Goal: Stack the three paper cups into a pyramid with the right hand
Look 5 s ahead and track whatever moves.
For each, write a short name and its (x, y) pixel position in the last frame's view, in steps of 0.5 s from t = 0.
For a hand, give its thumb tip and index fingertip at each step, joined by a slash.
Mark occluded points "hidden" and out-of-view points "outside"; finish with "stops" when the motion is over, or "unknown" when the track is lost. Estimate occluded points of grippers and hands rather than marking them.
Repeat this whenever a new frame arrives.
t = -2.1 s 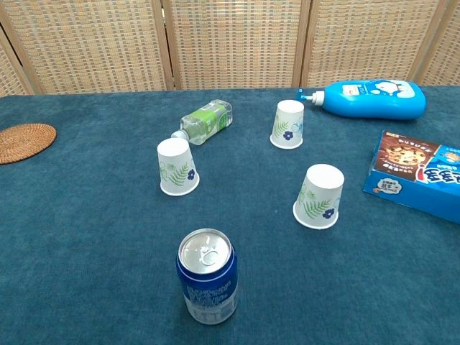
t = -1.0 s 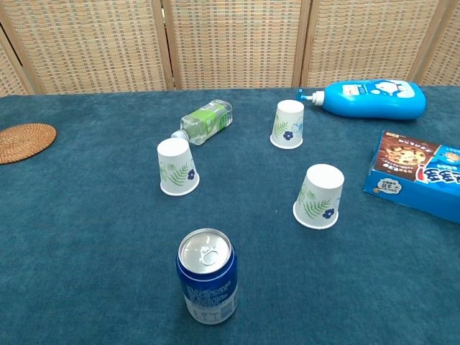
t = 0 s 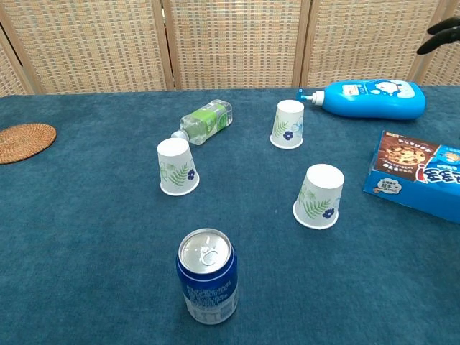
white paper cup with leaf print: (178, 167) (178, 167) (178, 167) (178, 167) (178, 167) (178, 167) (179, 168) (190, 151) (238, 139) (263, 153) (262, 179)
white robot hand with black fingers: (459, 133)/(418, 52) (373, 166)/(329, 93) (298, 142)/(260, 80) (231, 140)/(201, 86) (195, 158)/(169, 109) (188, 176)/(163, 133) (183, 179)/(164, 143) (191, 161)/(176, 130) (241, 149)/(226, 119) (267, 165)/(251, 133) (266, 192)/(249, 158)

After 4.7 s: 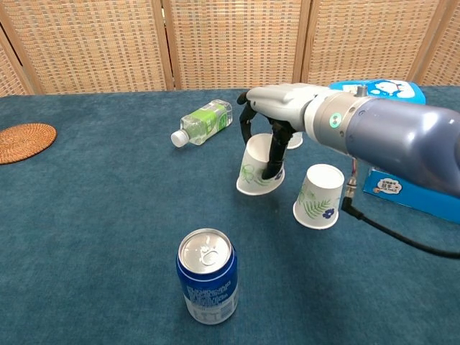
white paper cup with leaf print: (261, 165) (263, 190) (266, 198) (267, 202) (270, 198) (274, 198) stops
white robot hand with black fingers: (265, 178)/(249, 144) (268, 203)/(250, 169) (270, 210)/(252, 176) (271, 213)/(252, 180) (275, 210)/(255, 177) (277, 208)/(248, 165) (275, 175)/(244, 123) (286, 122)/(262, 74) (309, 119)/(292, 79) (302, 128)/(288, 95) (299, 133)/(289, 104)

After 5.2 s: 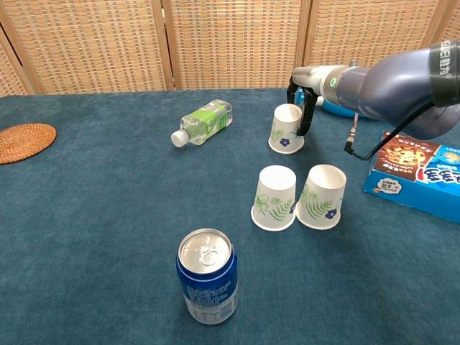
white paper cup with leaf and blue flower print: (287, 129) (287, 125) (286, 114) (295, 103) (323, 124) (320, 139) (309, 150) (310, 155) stops
white robot hand with black fingers: (299, 134)/(290, 106) (300, 131)/(291, 101) (299, 121)/(291, 88) (312, 111)/(301, 72) (342, 132)/(329, 88) (340, 148)/(326, 103) (329, 159)/(316, 113) (330, 163)/(318, 119) (352, 152)/(329, 101) (401, 120)/(369, 56) outside

